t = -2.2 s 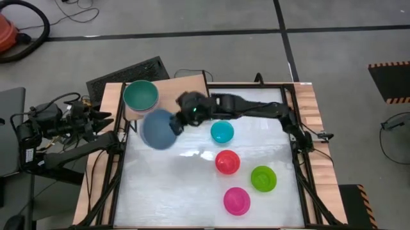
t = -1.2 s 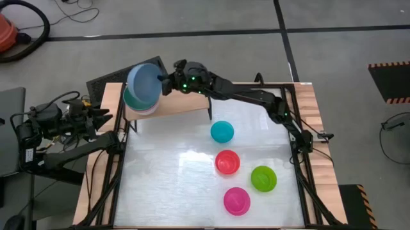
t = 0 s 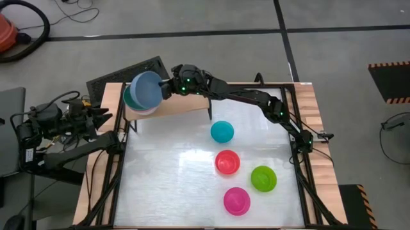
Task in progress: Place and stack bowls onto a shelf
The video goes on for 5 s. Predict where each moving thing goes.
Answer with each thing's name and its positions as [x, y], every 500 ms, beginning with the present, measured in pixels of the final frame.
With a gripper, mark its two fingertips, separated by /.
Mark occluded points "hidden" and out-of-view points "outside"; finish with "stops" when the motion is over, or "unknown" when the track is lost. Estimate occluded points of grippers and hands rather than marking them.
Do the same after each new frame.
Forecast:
large blue bowl: [147, 90] [140, 93] stops
small teal bowl: [222, 132] [222, 132] [222, 132] [222, 132] [222, 132] [222, 132] [222, 132] [222, 132] [222, 132] hidden [204, 84]
robot's left gripper: [109, 110]/[112, 114] [109, 110]/[112, 114] [109, 110]/[112, 114] [111, 112]/[113, 116] [113, 106]/[113, 111] [130, 110]/[130, 113] [135, 108]/[135, 111] stops
robot's right gripper: [159, 84]/[159, 84] [157, 84]/[160, 82] [151, 81]/[153, 80] [162, 96]/[163, 95] [233, 110]/[234, 108] [251, 139]/[252, 137] [244, 148]/[248, 142] [218, 142]/[219, 134] [216, 145]/[217, 138] [222, 141]/[222, 141] [208, 110]/[208, 110]

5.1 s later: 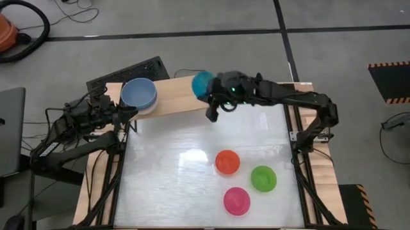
small teal bowl: [204, 84] [186, 82] hidden hidden [194, 91] stops
small orange bowl: [227, 162] [227, 162] [227, 162] [227, 162] [227, 162] [227, 162] [227, 162] [228, 162] [229, 162] [217, 117] [200, 81]
robot's right gripper: [199, 100]/[199, 99] [183, 96]/[183, 96] [191, 104]/[191, 104] [193, 105]/[194, 101] [198, 98]/[200, 89] [235, 127]/[240, 120] [238, 154]/[243, 149] [235, 163]/[240, 158] [236, 155]/[236, 155] [223, 112]/[223, 112] [207, 77]/[207, 77]

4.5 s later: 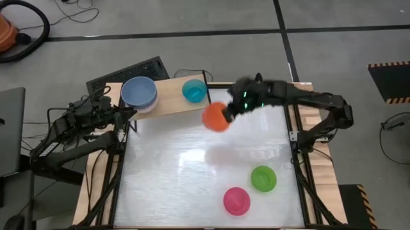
small orange bowl: [217, 117] [200, 81] [197, 82] [196, 81] [196, 81] [195, 86] [194, 88] stops
robot's right gripper: [223, 112]/[223, 112] [207, 77]/[207, 77] [195, 79]/[195, 79] [205, 75]/[205, 75] [204, 77]/[204, 77] [202, 80]/[202, 80] [201, 78]/[204, 75] [236, 88]/[239, 84] [264, 138]/[269, 136] [275, 174]/[282, 173] [272, 180]/[280, 180]

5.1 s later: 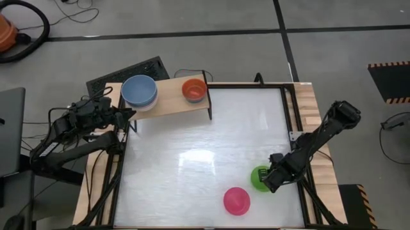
small lime green bowl: [263, 179] [257, 171] [242, 139] [221, 104] [208, 96] [195, 87] stops
robot's right gripper: [273, 179]/[279, 179] [271, 173]/[272, 173] [254, 138]/[255, 138] [231, 98]/[231, 98] [208, 82]/[208, 82] [204, 82]/[205, 82] [200, 79]/[204, 76] [224, 83]/[227, 80] [242, 117]/[246, 112] [252, 163]/[259, 157] [246, 189]/[253, 183]

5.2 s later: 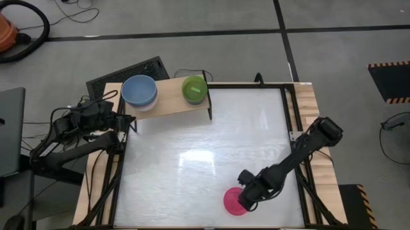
small magenta bowl: [237, 201] [245, 205] [232, 151] [211, 113] [195, 83] [196, 85] [195, 88] stops
robot's left gripper: [131, 116]/[136, 118] [131, 117]/[135, 118] [131, 117]/[135, 118] [131, 116]/[135, 118] [130, 116]/[135, 117] [130, 115]/[135, 117] [130, 115]/[135, 117] [132, 111]/[136, 113] [136, 107]/[135, 111] [118, 112]/[115, 119] [136, 120]/[133, 128]
robot's right gripper: [248, 195]/[254, 188] [252, 195]/[252, 194] [240, 146]/[240, 146] [213, 88]/[213, 88] [203, 77]/[203, 77] [205, 79]/[205, 79] [202, 81]/[206, 78] [200, 65]/[203, 62] [254, 84]/[255, 78] [267, 105]/[268, 100] [254, 126]/[254, 121]

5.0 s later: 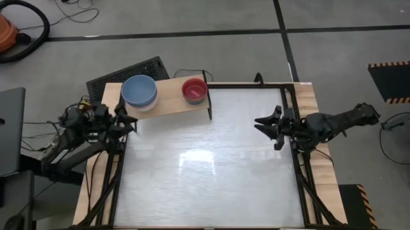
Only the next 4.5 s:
robot's left gripper: [136, 120]/[133, 128] [150, 128]/[147, 135] [157, 141]/[154, 149] [156, 142]/[152, 150] [160, 143]/[158, 151] [160, 146]/[157, 154] [155, 158]/[149, 166] stops
robot's right gripper: [254, 126]/[254, 121] [253, 128]/[255, 123] [255, 131]/[255, 126] [288, 117]/[287, 111] [267, 138]/[266, 133] [260, 134]/[261, 129] [260, 152]/[259, 146] stops

